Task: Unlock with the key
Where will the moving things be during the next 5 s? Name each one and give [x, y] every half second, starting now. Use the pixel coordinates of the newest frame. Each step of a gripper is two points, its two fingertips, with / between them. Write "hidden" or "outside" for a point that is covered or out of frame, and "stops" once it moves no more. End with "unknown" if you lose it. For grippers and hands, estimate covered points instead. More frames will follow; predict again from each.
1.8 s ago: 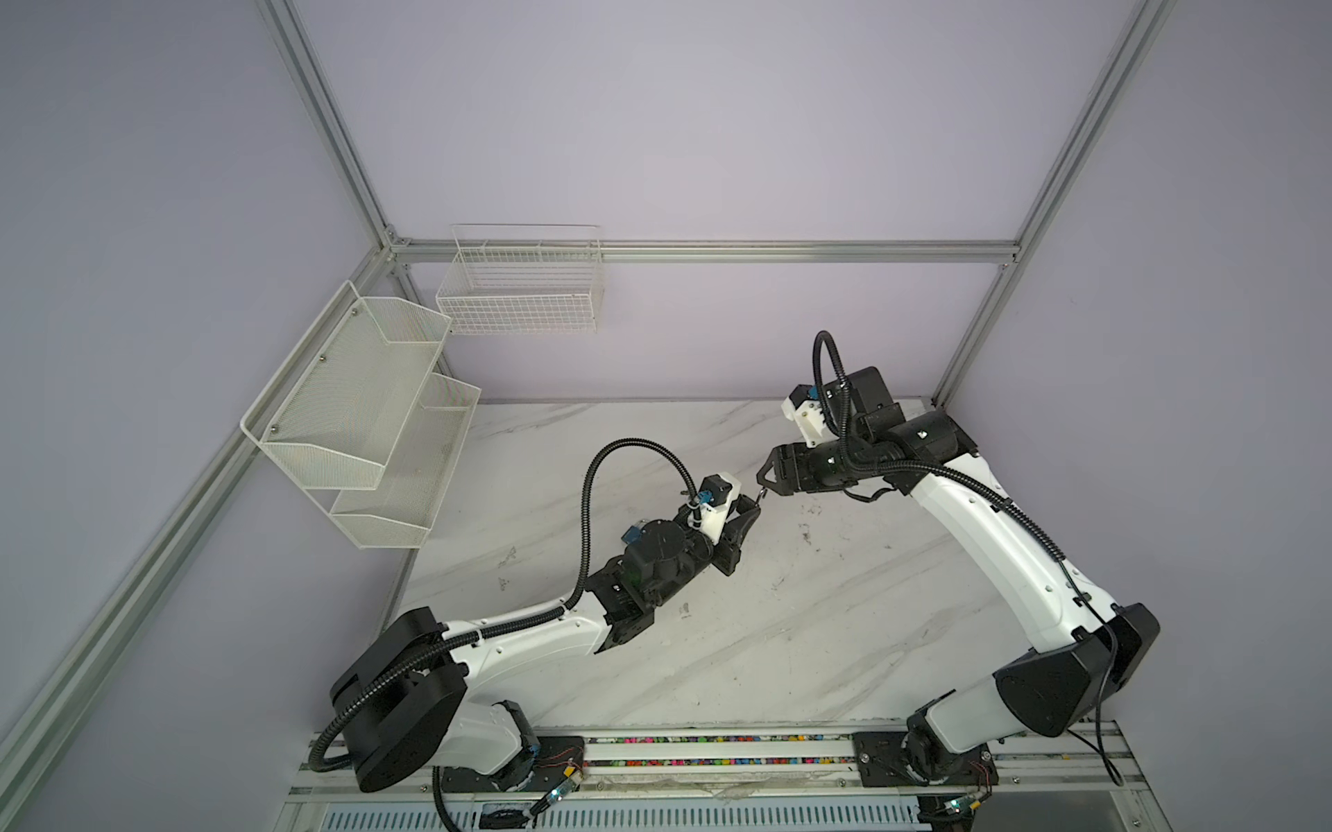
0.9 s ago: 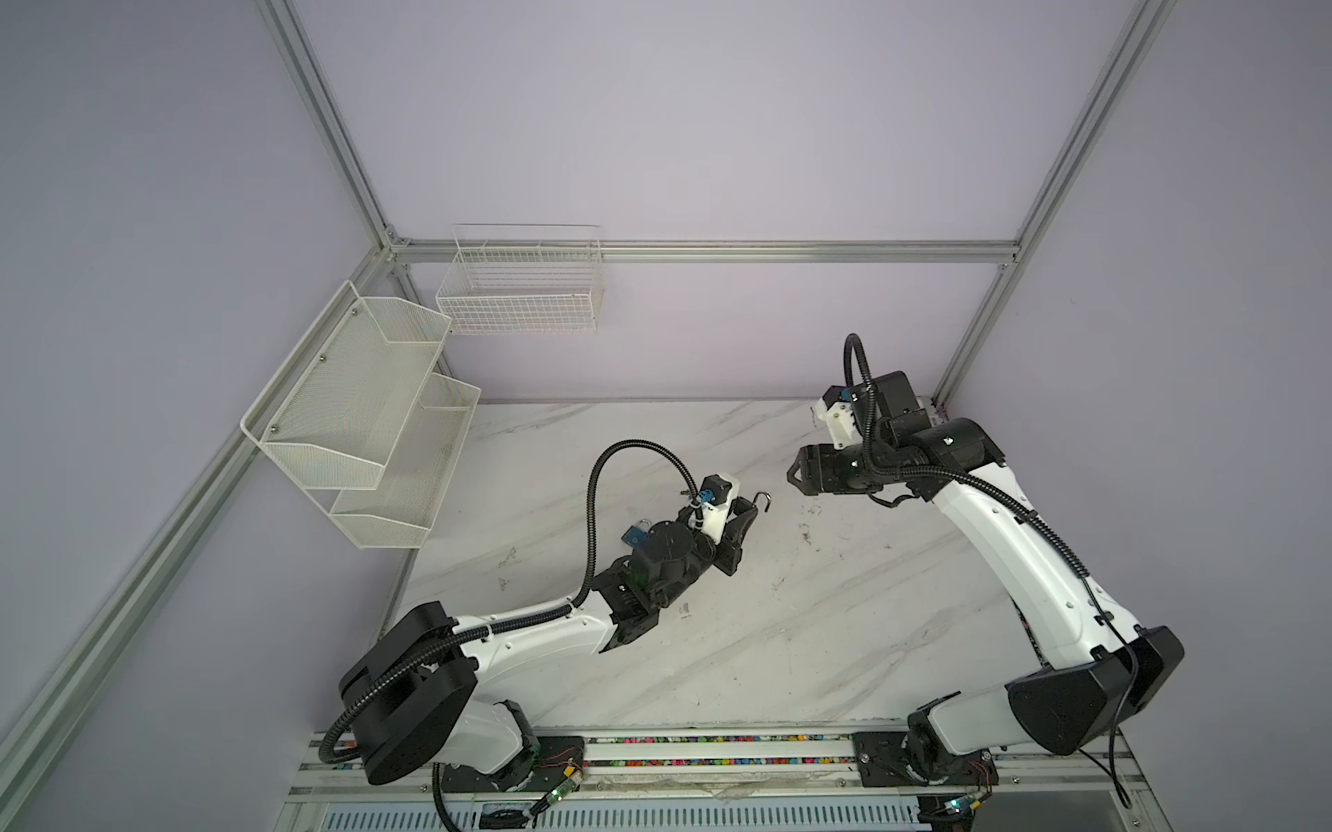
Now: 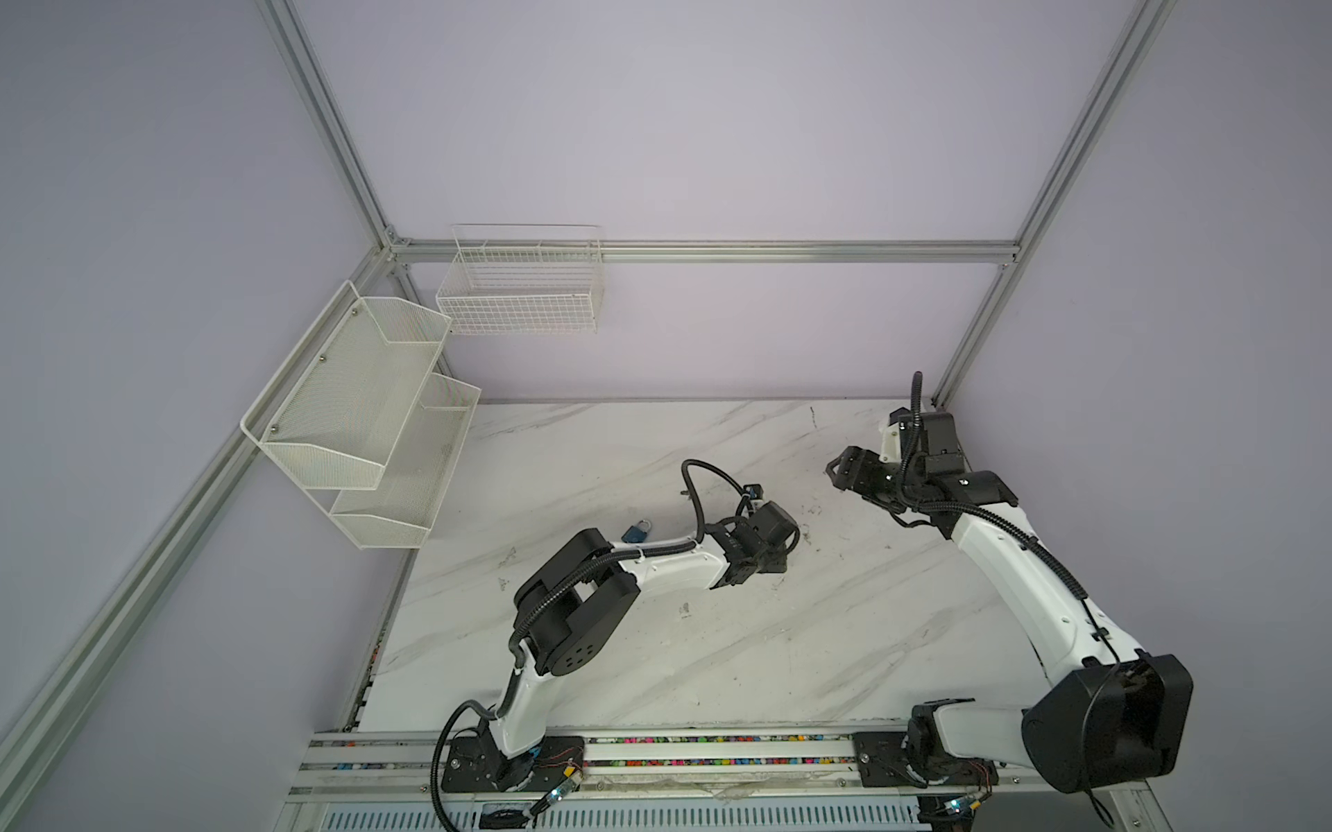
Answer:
robot's left gripper: [761, 548]/[774, 548] [763, 555]/[777, 554] [763, 555]/[776, 554] [758, 556]/[780, 554] [741, 514]/[769, 509] [644, 506]/[677, 499] [607, 517]/[639, 510] [599, 523]/[631, 515] [595, 523]/[626, 514] stops
robot's right gripper: [828, 467]/[863, 484] [832, 468]/[864, 486] [832, 468]/[864, 486] [833, 466]/[866, 484] [826, 463]/[857, 479] [729, 513]/[762, 518] [683, 560]/[709, 563] [679, 558]/[697, 561] stops

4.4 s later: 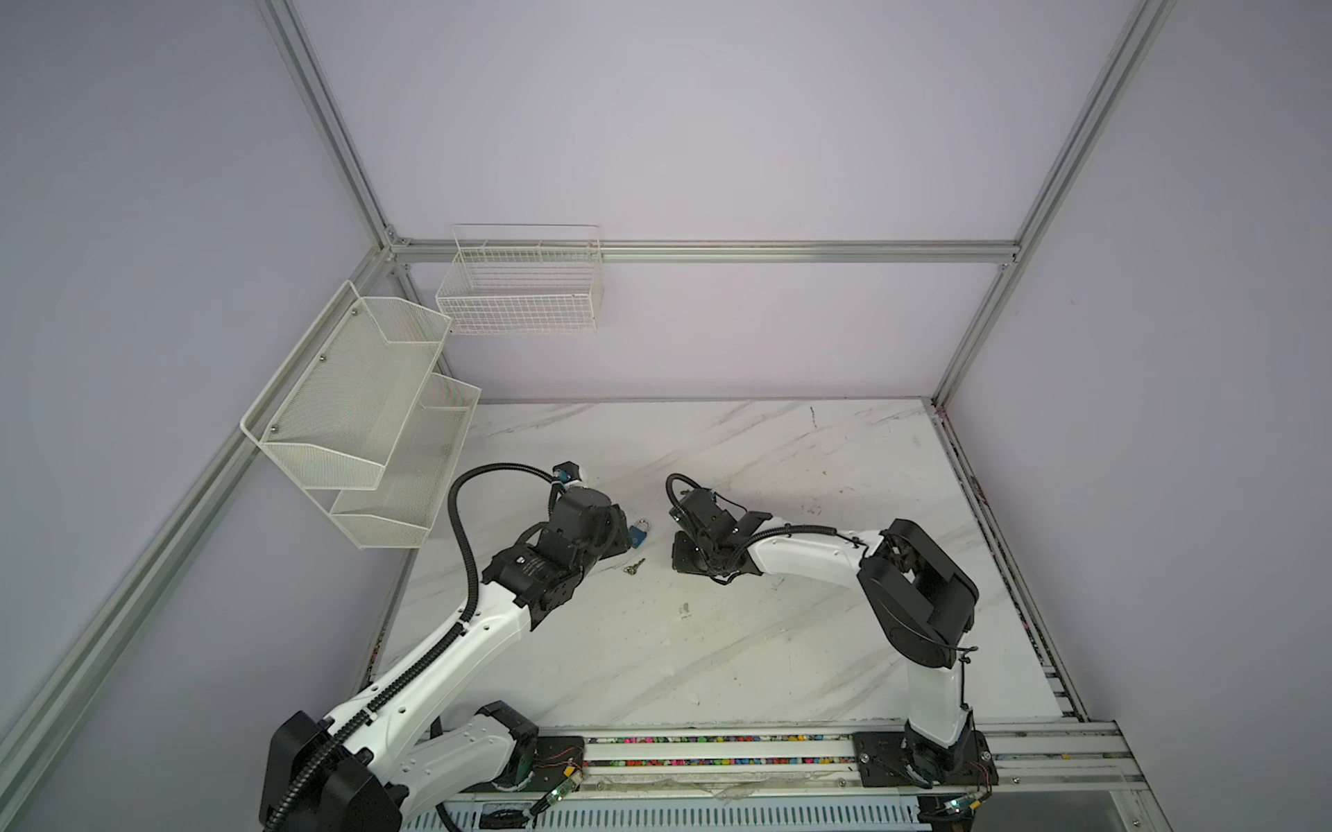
robot's left gripper: [592, 524]/[623, 515] [589, 525]/[619, 515] [586, 527]/[616, 515] [586, 535]/[614, 520] [588, 539]/[609, 517] [626, 499]/[628, 468] [634, 487]/[624, 454] [628, 482]/[615, 453] [622, 477]/[615, 463] stops
robot's right gripper: [678, 557]/[691, 559] [681, 560]/[693, 561] [684, 560]/[691, 560] [680, 560]/[682, 559] [670, 506]/[672, 505] [657, 480]/[658, 479] [636, 467]/[638, 466] [620, 472]/[622, 471] [623, 474]/[624, 473] stops

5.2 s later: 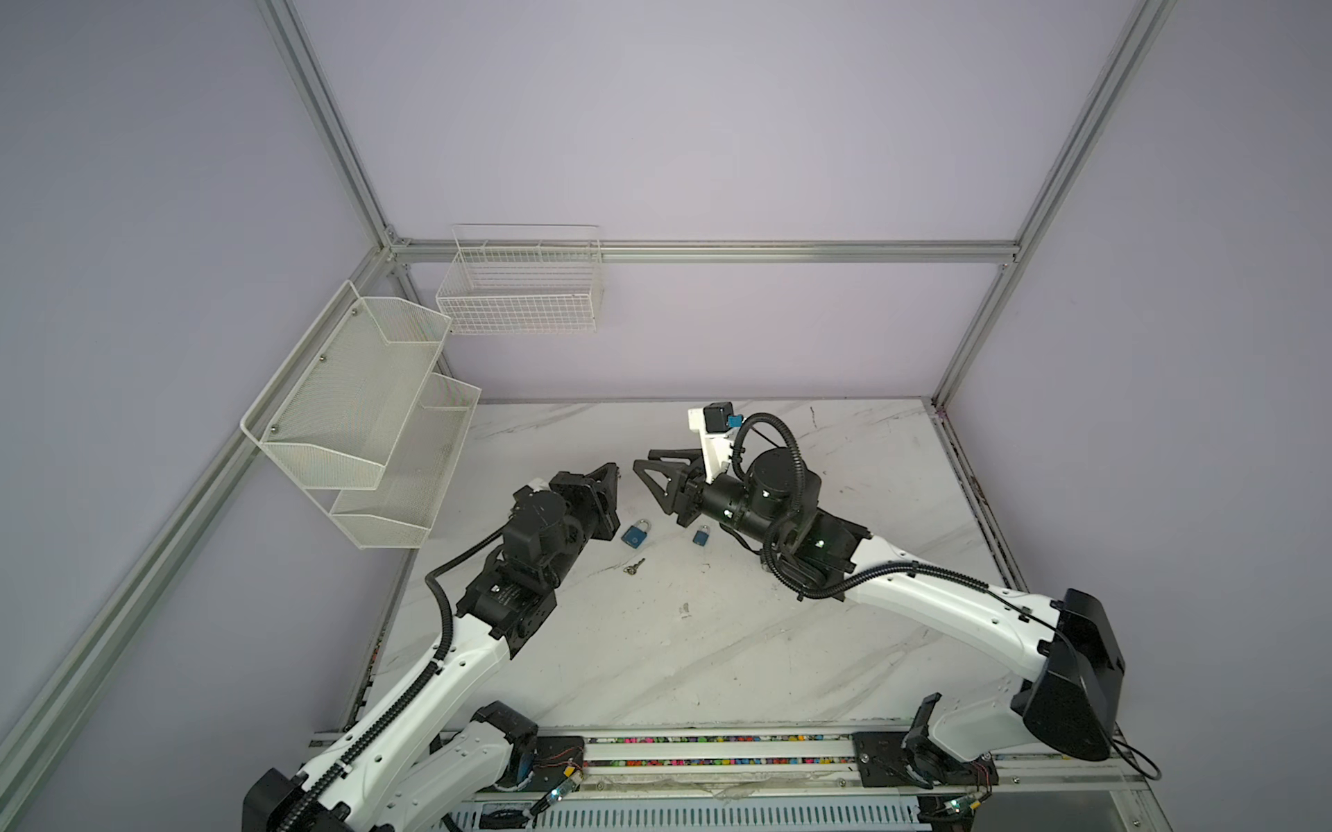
small silver key: [618, 472] [635, 447] [650, 417] [657, 408] [662, 406] [664, 405] [666, 403] [664, 401] [664, 406] [660, 430] [660, 451]
robot's left gripper: [614, 465]/[614, 465] [631, 435]/[631, 434] [649, 402]/[650, 402] [653, 392]/[654, 392] [661, 392]/[661, 392] [664, 391]/[664, 391] [665, 388]/[666, 388] [663, 386]/[664, 386] [659, 388]/[665, 389] [642, 413]/[657, 415] [648, 428]/[659, 427]
robot's right gripper: [634, 465]/[650, 456] [677, 454]/[686, 455] [663, 450]/[668, 451] [666, 424]/[665, 423] [664, 415]/[663, 414] [662, 413]/[661, 412] [662, 413]/[661, 412] [661, 410]/[660, 410] [659, 412]/[659, 412] [667, 432]/[668, 432] [666, 460]/[666, 460]

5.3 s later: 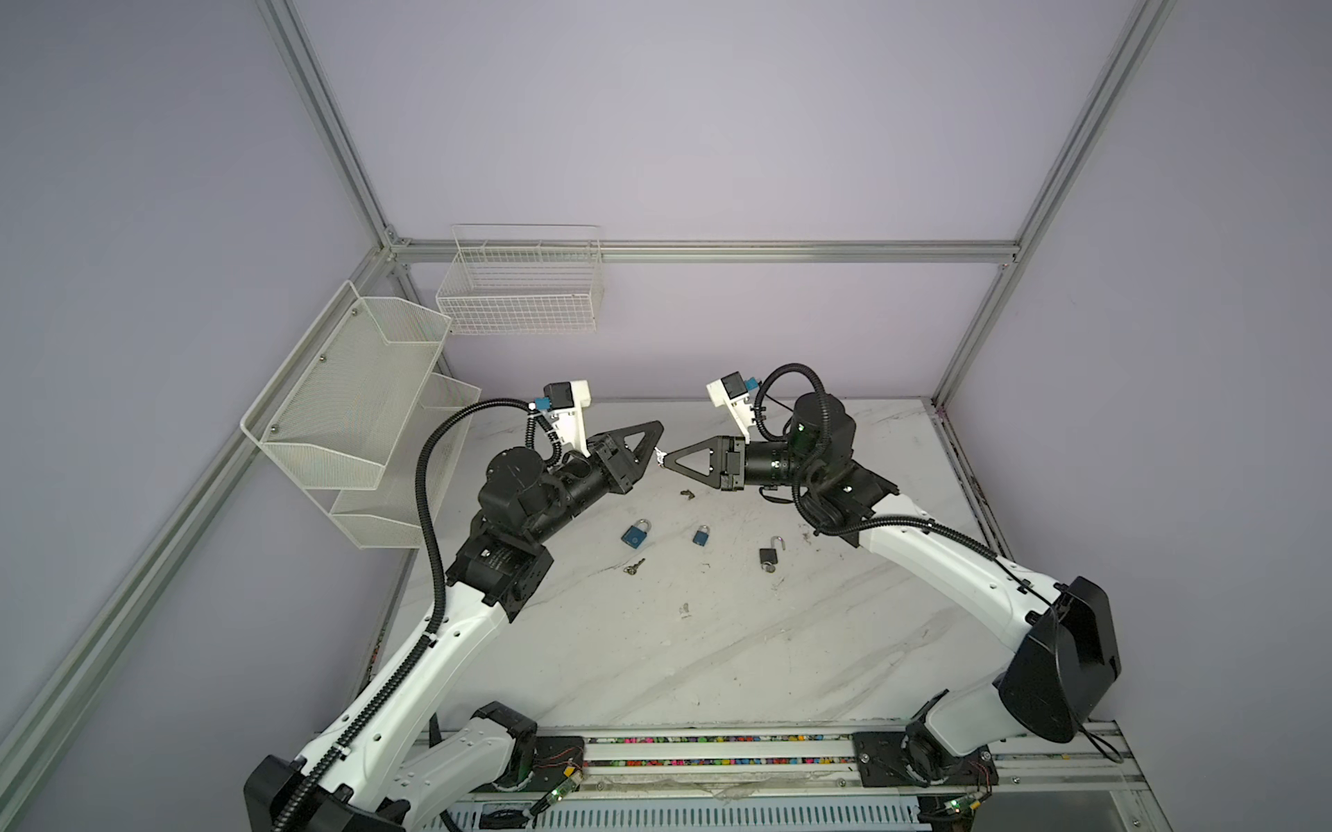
small silver key: [660, 456] [660, 453] [660, 451] [660, 449] [660, 449] [660, 449] [662, 447] [663, 448] [663, 449] [671, 450] [707, 456]
robot's right gripper: [665, 462]/[666, 462] [665, 460]/[665, 460] [665, 459]/[665, 459] [666, 456]/[666, 456] [666, 454]/[666, 454] [665, 454]/[666, 454] [664, 450]/[665, 448] [663, 452]/[663, 451] [663, 454]/[663, 453] [663, 453]/[664, 453] [704, 459]/[705, 459]

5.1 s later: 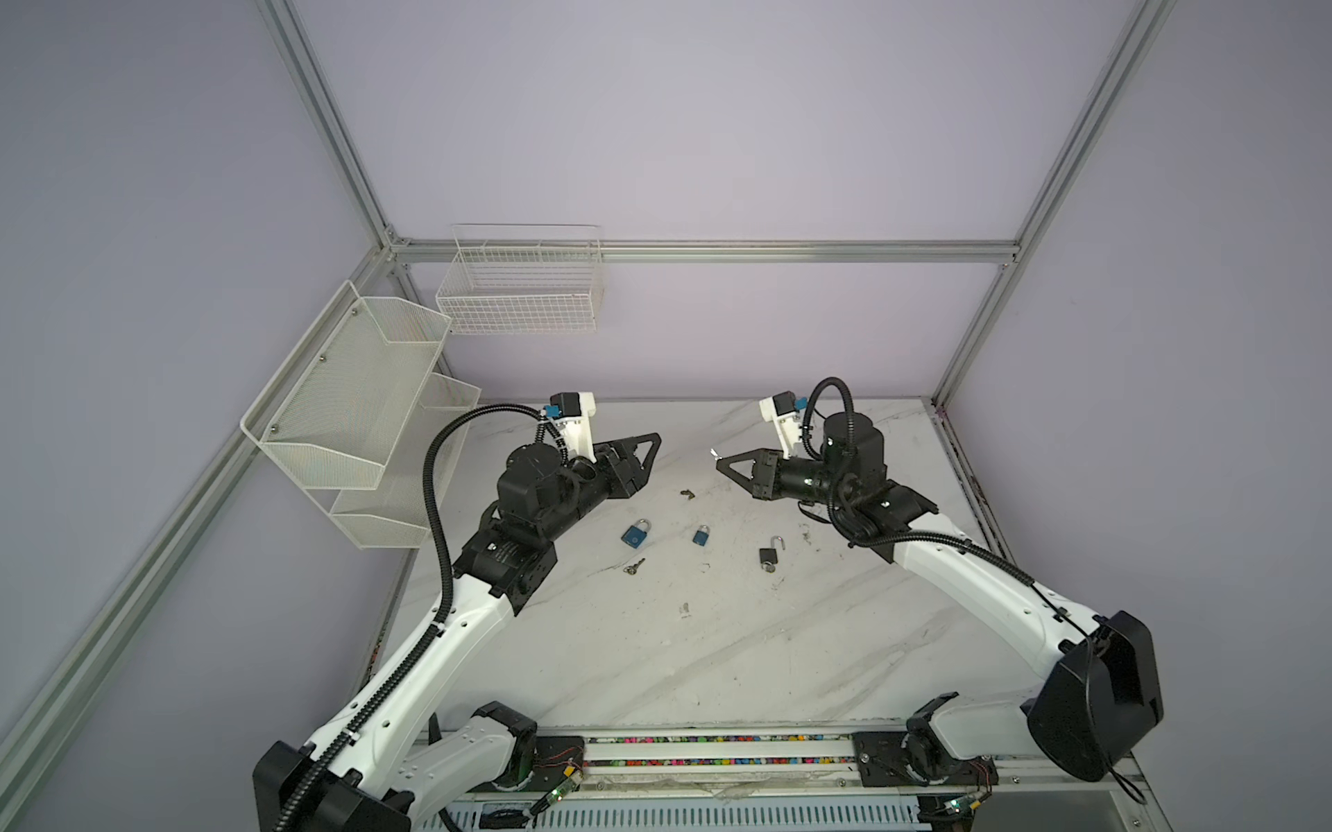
small silver key: [714, 458] [747, 524] [758, 528] [758, 530] [758, 530] [758, 530] [758, 530] [759, 532] [763, 530] [748, 525] [720, 519]
robot's left gripper: [637, 440]/[658, 437] [668, 514]/[698, 514] [693, 517]/[722, 525] [694, 529]/[719, 538] [696, 537]/[717, 543] [697, 539]/[712, 542] [696, 538]/[711, 541] [699, 539]/[710, 540] [696, 531]/[706, 530] [698, 507]/[708, 502] [696, 500]/[704, 494]
robot's right gripper: [717, 466]/[719, 465] [751, 529]/[753, 530] [761, 534]/[763, 535] [761, 536]/[763, 536] [761, 536]/[763, 536] [762, 536]/[764, 536] [761, 536]/[763, 536] [762, 536]/[764, 536] [769, 534]/[771, 535] [751, 541]/[754, 541] [718, 526]/[720, 527]

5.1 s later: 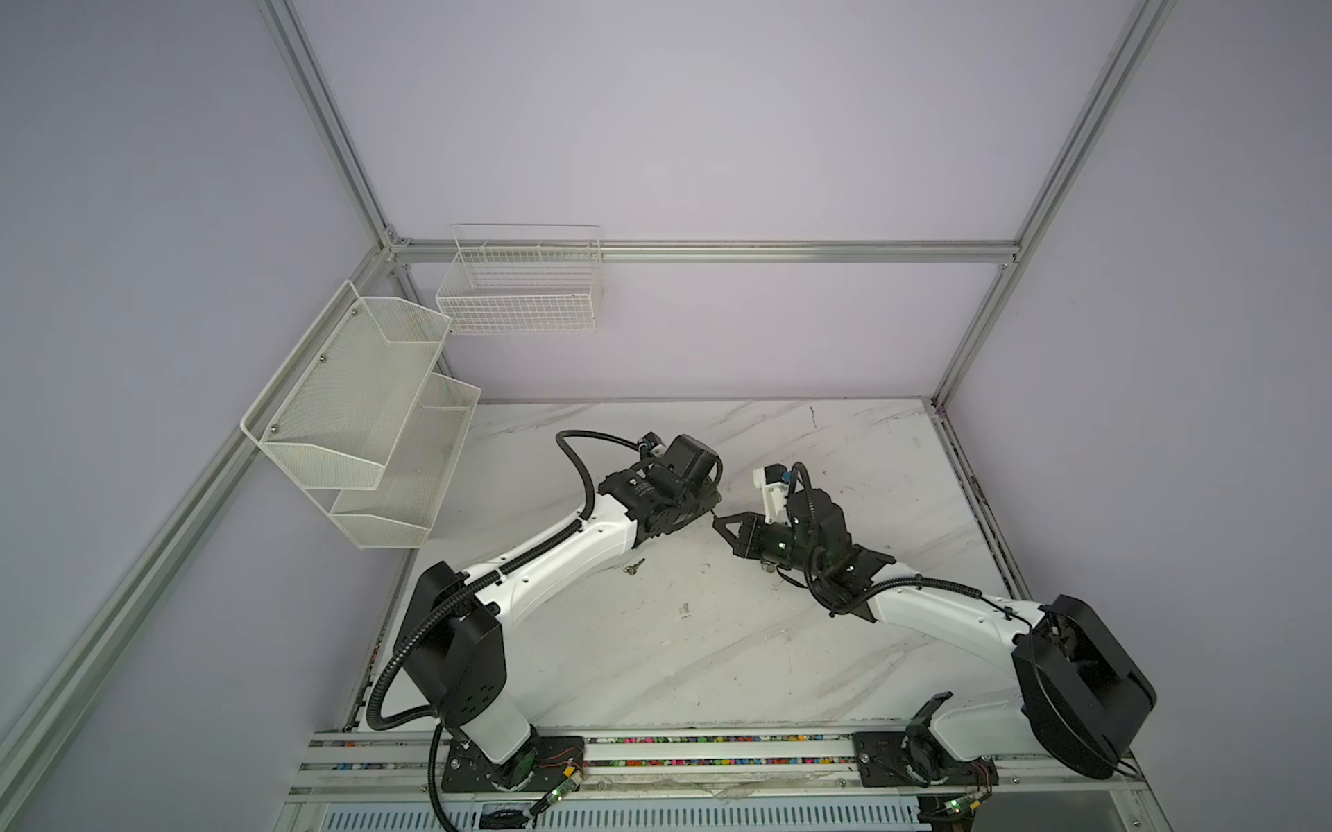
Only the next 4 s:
robot's right gripper: [715, 524]/[717, 524] [709, 513]/[710, 514] [705, 514]/[707, 515] [705, 508]/[707, 509] [703, 509]/[705, 510] [702, 507]/[704, 508] [704, 502]/[706, 503] [704, 499]/[706, 499] [702, 487]/[704, 488]

